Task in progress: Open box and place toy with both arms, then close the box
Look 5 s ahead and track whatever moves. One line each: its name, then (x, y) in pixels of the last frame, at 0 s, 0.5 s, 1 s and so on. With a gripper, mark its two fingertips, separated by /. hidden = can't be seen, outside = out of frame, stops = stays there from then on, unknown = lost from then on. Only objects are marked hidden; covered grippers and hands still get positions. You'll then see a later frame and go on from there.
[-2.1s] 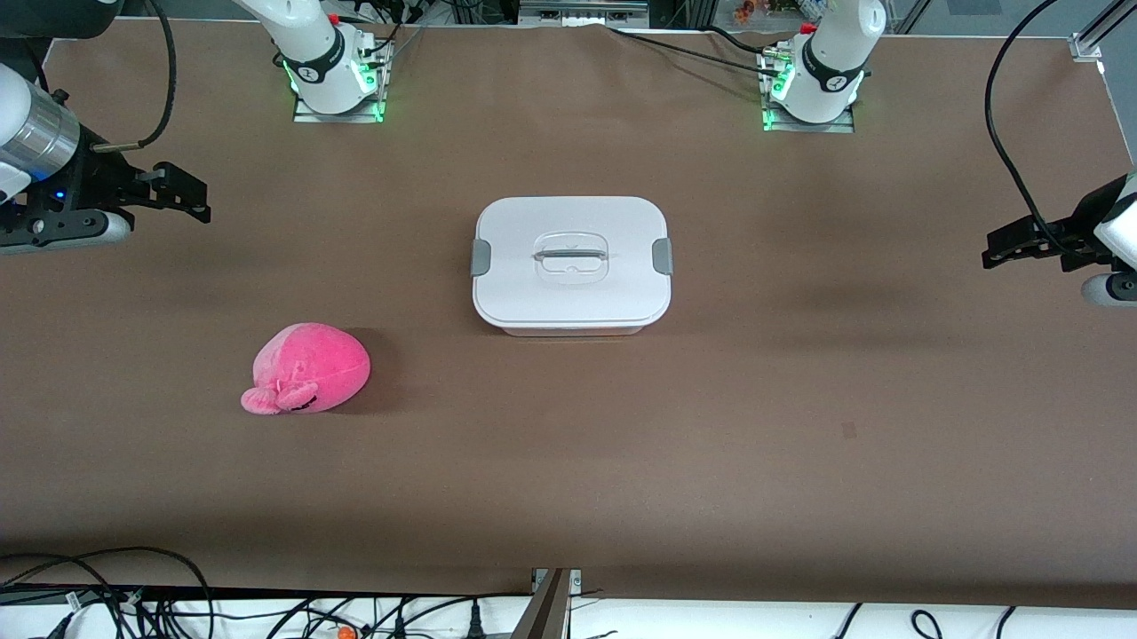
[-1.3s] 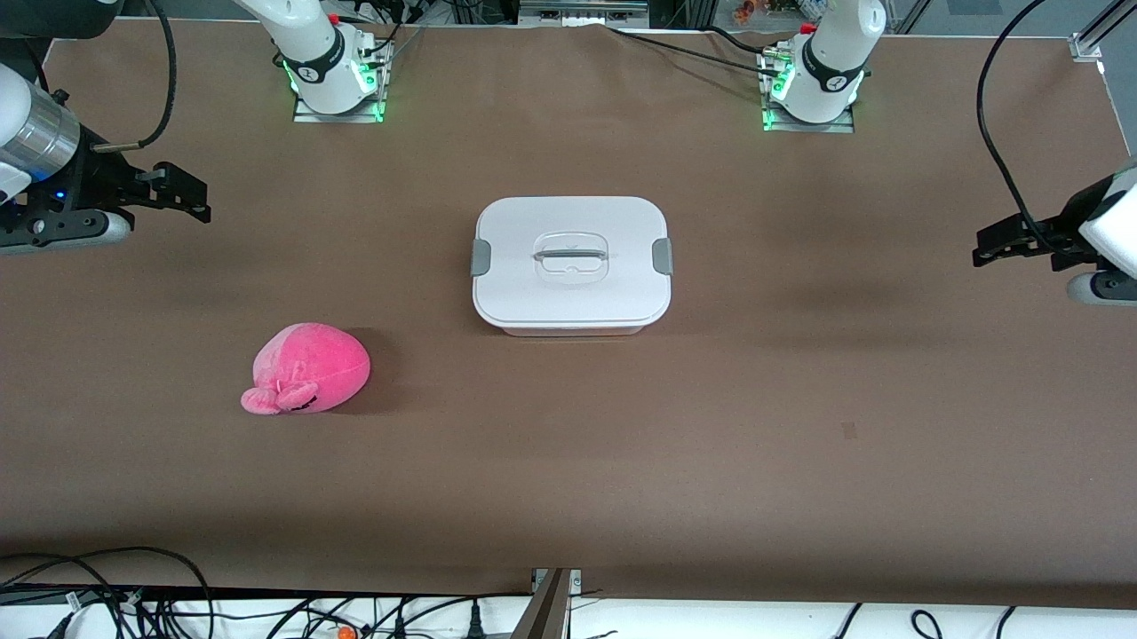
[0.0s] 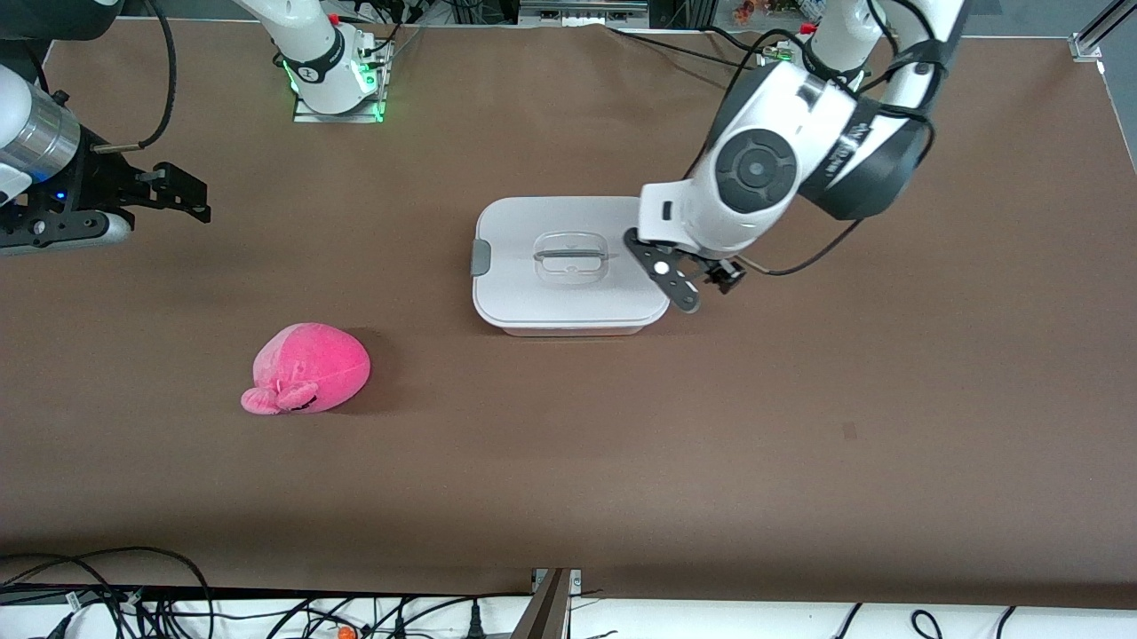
white box lid with grey clips: (572, 261) (572, 261) (572, 261) (572, 261) (572, 261) (573, 259) (573, 258) (590, 256) (627, 252) (759, 278) (881, 298)
robot's left gripper: (669, 233)/(707, 278) (596, 233)/(619, 282) (576, 236)/(591, 283) (579, 234)/(589, 281) (572, 243)/(575, 267) (571, 253)/(571, 256) (571, 251)/(571, 254) (578, 239)/(579, 242) (616, 236)/(617, 239) (756, 250)/(758, 255) (915, 291)/(916, 295)
robot's right gripper: (135, 223)/(204, 216) (136, 223)/(205, 216) (136, 223)/(205, 216) (136, 223)/(205, 216) (136, 223)/(205, 216) (136, 223)/(206, 216) (137, 223)/(206, 216) (137, 224)/(206, 217) (166, 251)/(231, 244) (209, 303)/(268, 296) (238, 332)/(293, 325)

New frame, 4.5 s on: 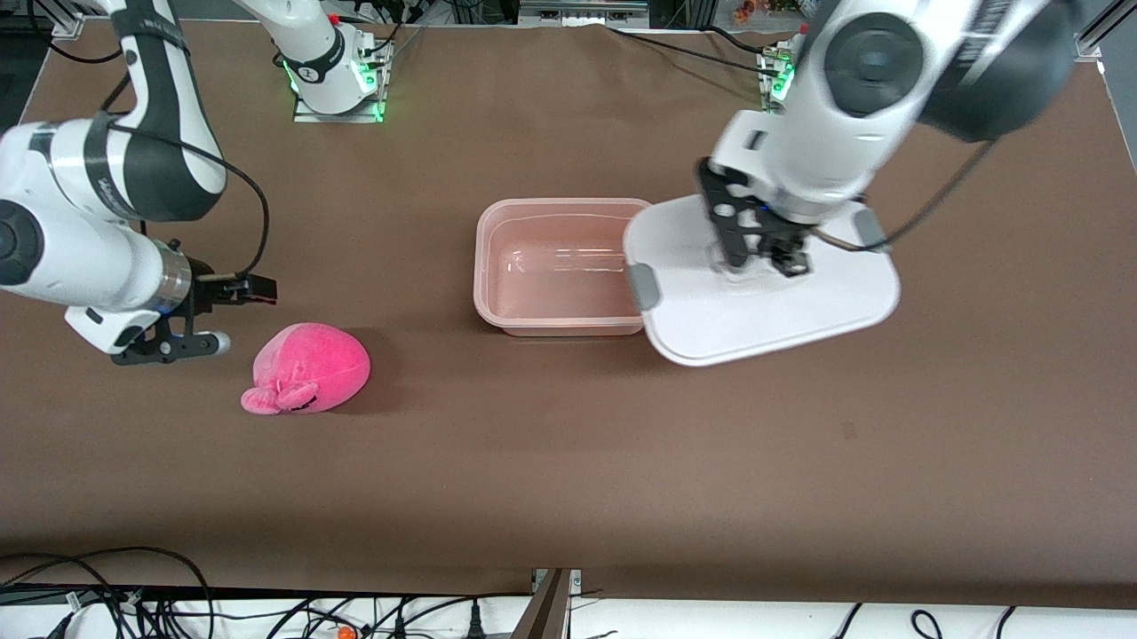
white box lid with grey clips: (762, 279) (883, 298) (965, 312) stops
pink plush toy: (309, 369) (309, 369) (309, 369) (310, 369) (313, 371) (353, 339) (416, 293) (474, 267) (520, 257) (541, 267) (563, 278)
robot's left gripper: (760, 251)/(762, 255) (918, 291)/(920, 296) (996, 303)/(998, 308) (992, 308)/(994, 313) stops
robot's right gripper: (210, 304)/(269, 297) (238, 333)/(294, 326) (259, 357)/(311, 350) (283, 358)/(299, 356) (285, 364)/(289, 363) (319, 329)/(323, 328) (399, 274)/(402, 271) (470, 236)/(472, 232) (525, 238)/(526, 234) (538, 247)/(538, 244) (557, 274)/(562, 248)

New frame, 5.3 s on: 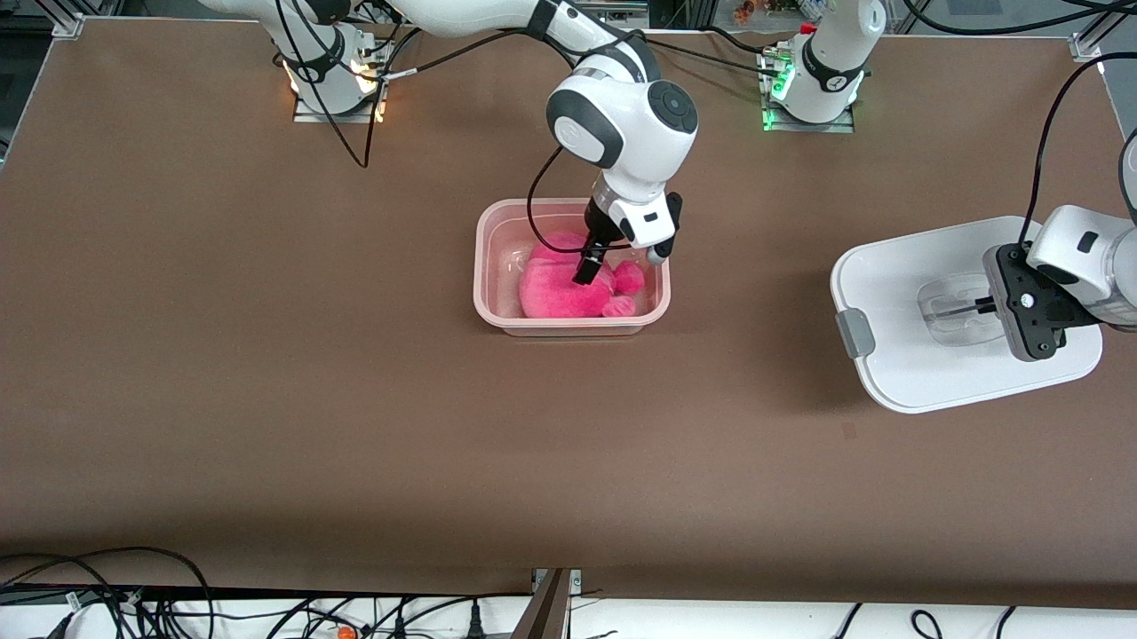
white box lid with grey clips: (966, 316) (906, 309) (845, 301) (735, 287) (618, 271) (600, 268) (582, 265) (575, 264) stops
robot's left gripper: (984, 307)/(986, 312) (964, 306)/(965, 311) (871, 298)/(872, 303) (722, 281)/(722, 285) (619, 260)/(619, 264) (584, 257)/(584, 261) (579, 253)/(580, 257) stops
robot's right gripper: (578, 281)/(591, 243) (532, 319)/(566, 279) (326, 318)/(389, 286) (210, 240)/(280, 225) (146, 221)/(212, 216) (144, 223)/(210, 217) (120, 226)/(191, 223) (114, 235)/(187, 232) (125, 235)/(195, 231) stops

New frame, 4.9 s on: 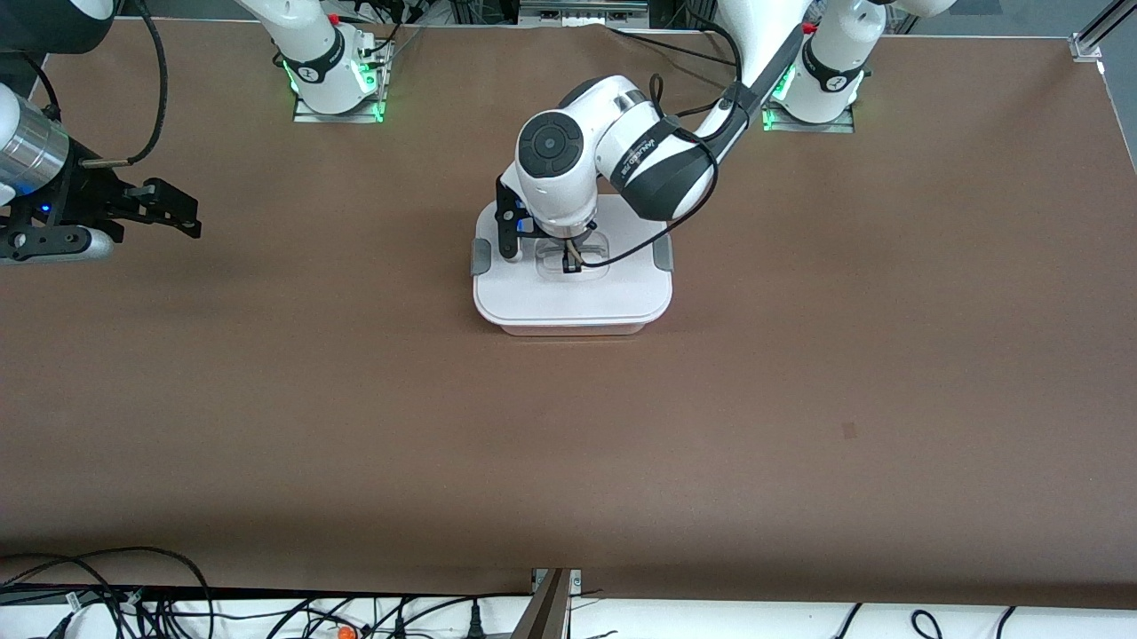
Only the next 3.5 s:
robot's left gripper: (573, 249)/(573, 252) (575, 245)/(575, 256) (595, 234)/(605, 283) (696, 293)/(727, 347) (886, 340)/(946, 387) (1004, 295)/(1093, 323) (1004, 260)/(1084, 264) (993, 262)/(1070, 266)

